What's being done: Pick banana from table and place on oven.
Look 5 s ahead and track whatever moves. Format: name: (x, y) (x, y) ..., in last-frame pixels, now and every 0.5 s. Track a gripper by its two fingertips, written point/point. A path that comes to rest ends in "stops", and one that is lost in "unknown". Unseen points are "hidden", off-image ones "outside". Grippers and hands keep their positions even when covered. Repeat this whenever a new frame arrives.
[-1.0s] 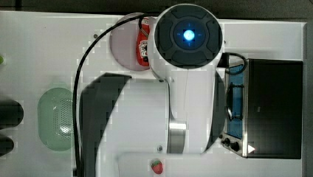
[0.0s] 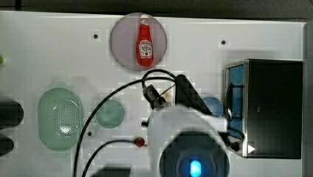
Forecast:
peeled yellow banana: (161, 104) (161, 104) (161, 104) hidden hidden hidden hidden (215, 92) hidden hidden (277, 106)
gripper: (174, 123)/(155, 95) (172, 110)/(159, 90) (172, 117)/(161, 100) (166, 116)/(158, 105) (165, 111)/(161, 105) (166, 103)/(162, 95) (178, 94)/(172, 83) (228, 97)/(223, 86) (279, 110)/(274, 101) (287, 118)/(278, 109) (298, 121)/(277, 102)

